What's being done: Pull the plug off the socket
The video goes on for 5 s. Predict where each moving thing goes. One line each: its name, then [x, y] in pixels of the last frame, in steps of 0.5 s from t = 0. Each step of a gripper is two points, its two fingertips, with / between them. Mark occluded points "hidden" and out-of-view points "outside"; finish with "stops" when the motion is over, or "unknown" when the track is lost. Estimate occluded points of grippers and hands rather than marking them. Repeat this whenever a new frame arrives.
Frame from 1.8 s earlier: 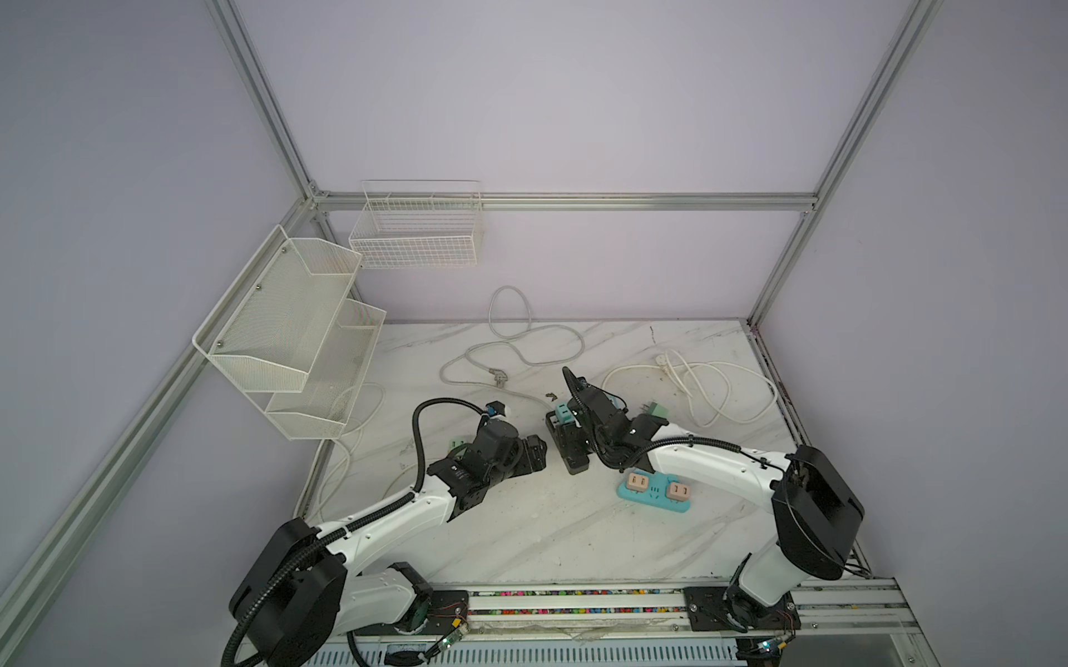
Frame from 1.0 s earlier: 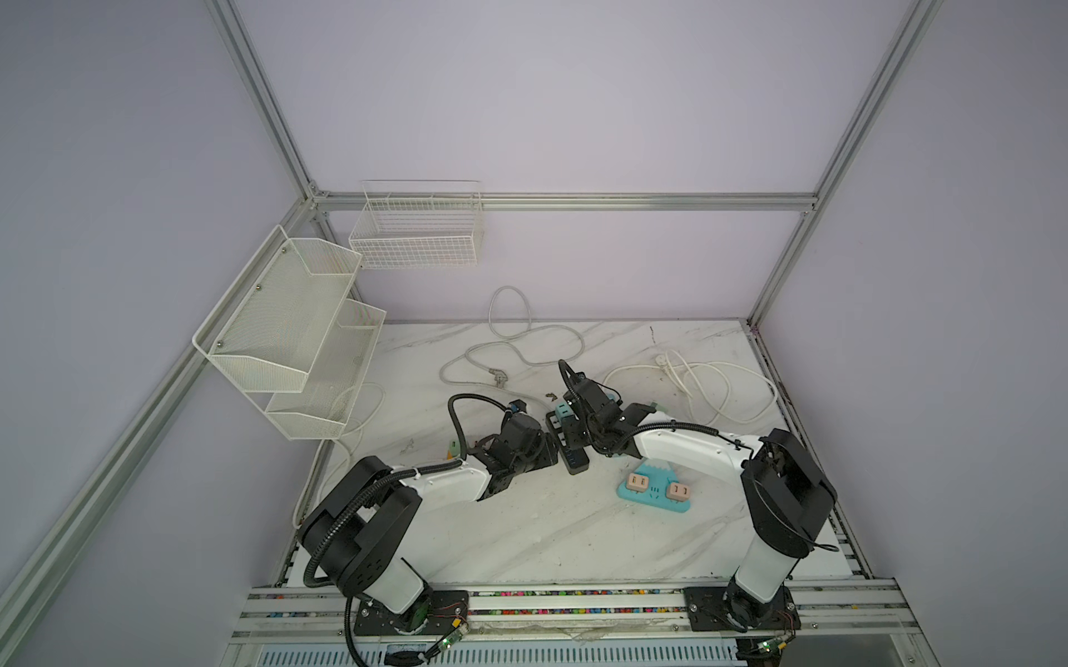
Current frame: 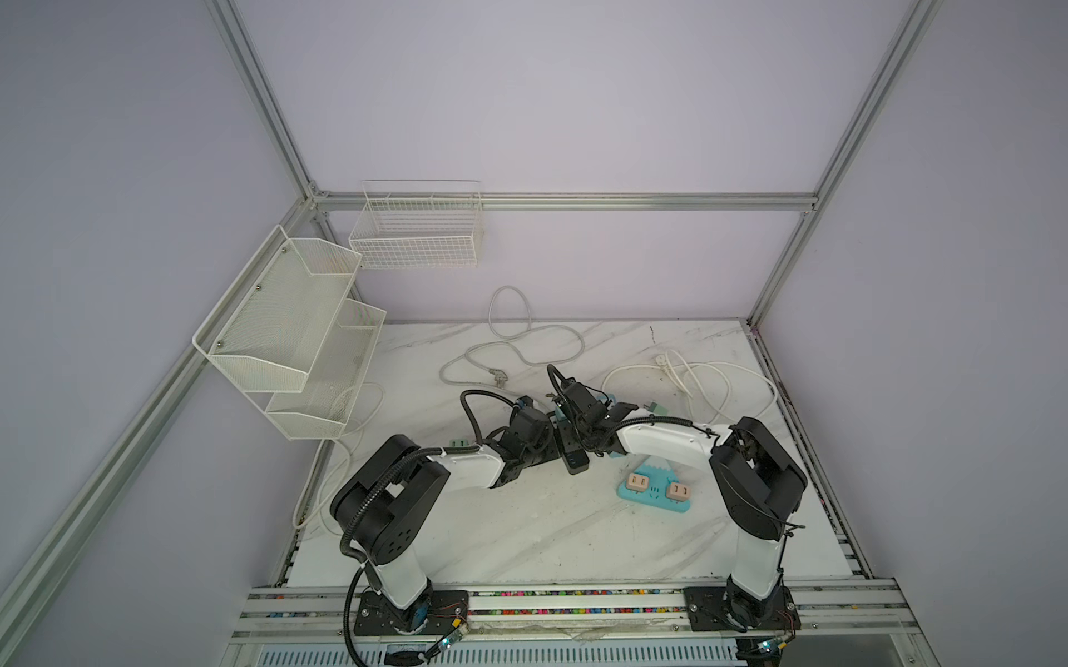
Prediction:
robot's right gripper: [562, 434]/[580, 428] [563, 435]/[580, 429] [564, 435]/[576, 431] [564, 434]/[576, 430] [564, 434]/[575, 430] [568, 426]/[579, 423] [585, 407]/[596, 405] [586, 389]/[596, 391] [581, 392]/[589, 395] [572, 387]/[580, 392] [566, 383]/[574, 387]

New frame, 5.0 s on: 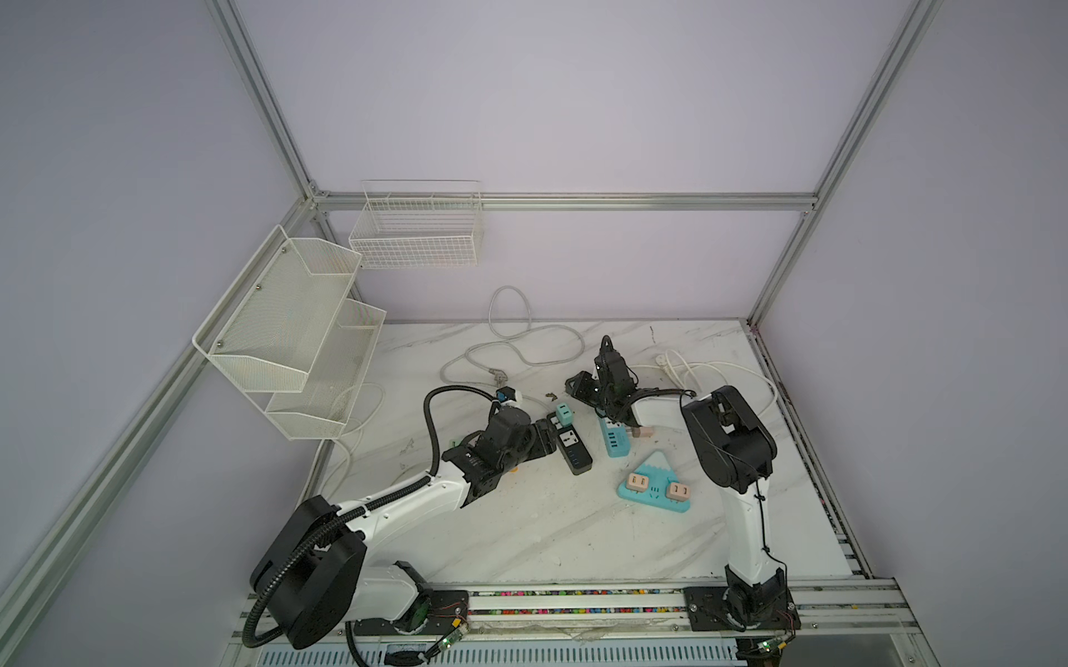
robot's right gripper: [566, 383]/[574, 387] [563, 382]/[576, 389] [567, 371]/[587, 379] [571, 371]/[594, 376] [555, 402]/[581, 400] [551, 412]/[575, 408] [552, 413]/[572, 408] stops

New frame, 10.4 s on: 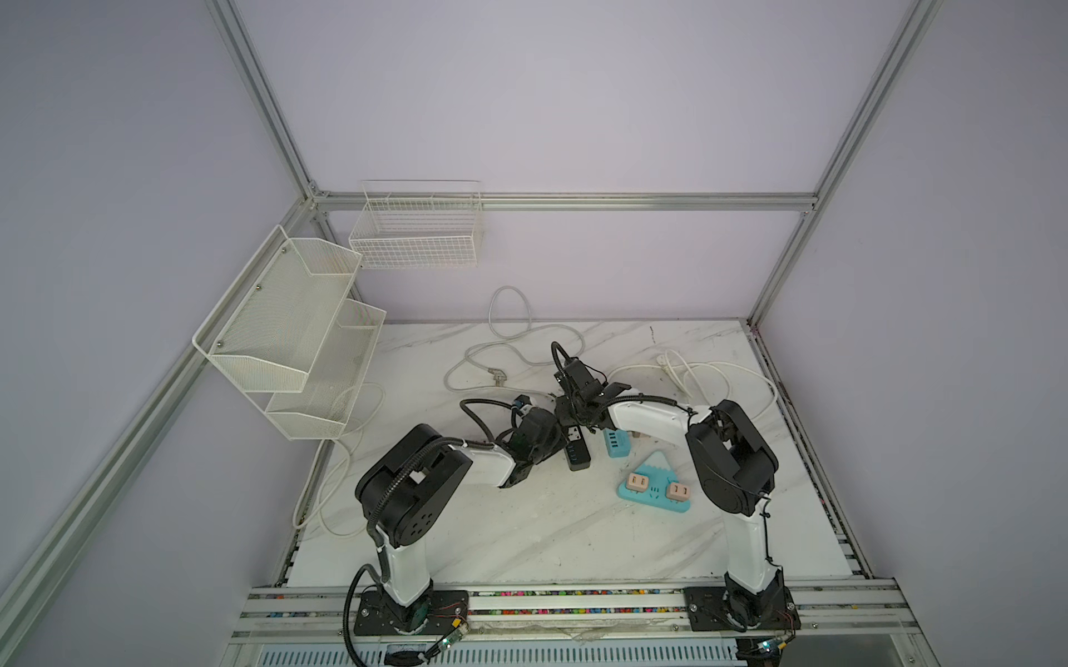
robot's left gripper: [559, 439]/[567, 435] [560, 441]/[567, 436] [559, 441]/[566, 436] [559, 441]/[566, 436] [560, 440]/[567, 435] [560, 443]/[567, 437] [548, 434]/[560, 429] [539, 422]/[558, 421] [535, 428]/[557, 430] [534, 428]/[557, 430] [532, 437]/[555, 439]
robot's right gripper: [560, 410]/[571, 409] [560, 411]/[571, 409] [559, 411]/[570, 409] [559, 411]/[571, 409] [546, 402]/[557, 400] [575, 371]/[587, 371] [581, 403]/[591, 406] [578, 409]/[588, 412] [566, 415]/[575, 417] [563, 412]/[576, 416] [562, 389]/[587, 395]

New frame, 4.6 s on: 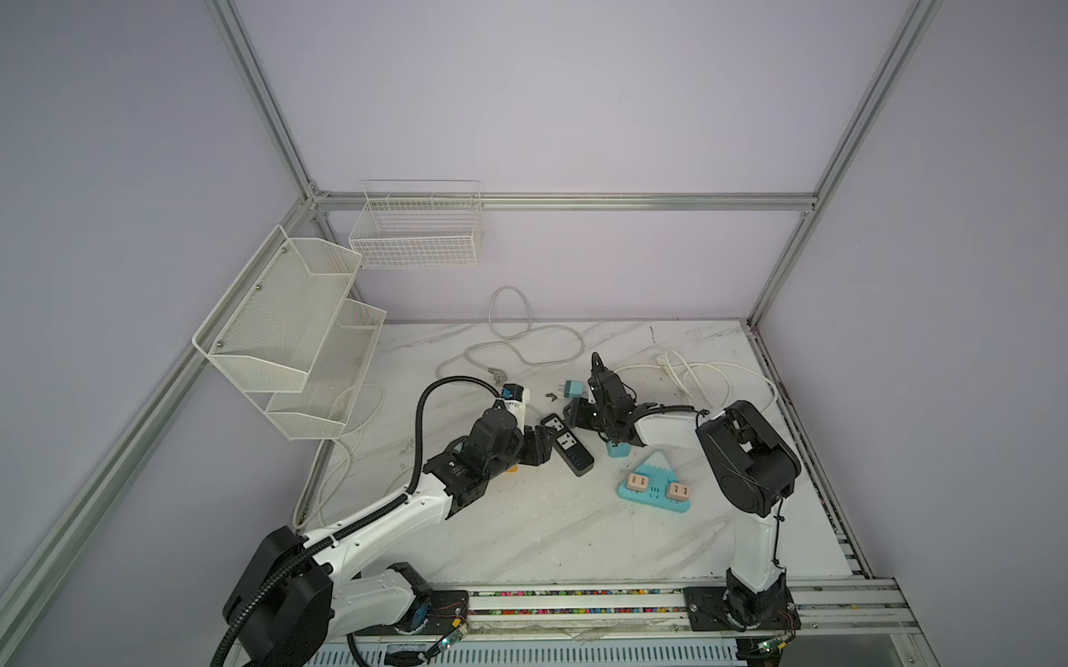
teal triangular socket with pink plugs: [654, 485] [654, 485] [654, 485] [654, 485] [654, 485] [654, 485] [647, 480] [631, 472] stops
robot's left gripper: [533, 429]/[556, 431] [532, 437]/[556, 439] [558, 455]/[580, 457] [579, 469]/[596, 472] [601, 482]/[616, 487] [610, 490]/[623, 493] [610, 484]/[622, 486] [598, 466]/[610, 466] [587, 474]/[597, 474] stops
robot's right gripper: [562, 412]/[578, 415] [564, 384]/[591, 390] [596, 391]/[630, 397] [647, 431]/[687, 442] [667, 468]/[703, 481] [659, 477]/[691, 490] [654, 477]/[682, 488] [636, 471]/[662, 479] stops

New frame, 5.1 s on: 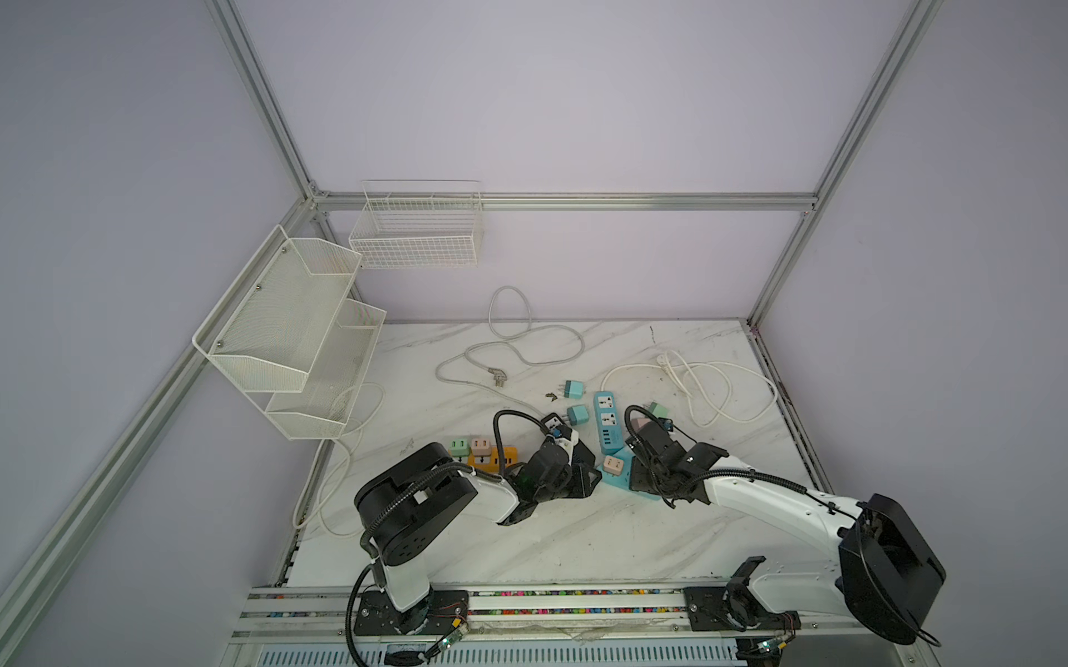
robot's left gripper: [590, 475]/[600, 475] [590, 472]/[601, 472] [585, 459]/[598, 461] [597, 450]/[616, 456] [608, 440]/[627, 449] [610, 441]/[625, 449] [604, 453]/[619, 459] stops

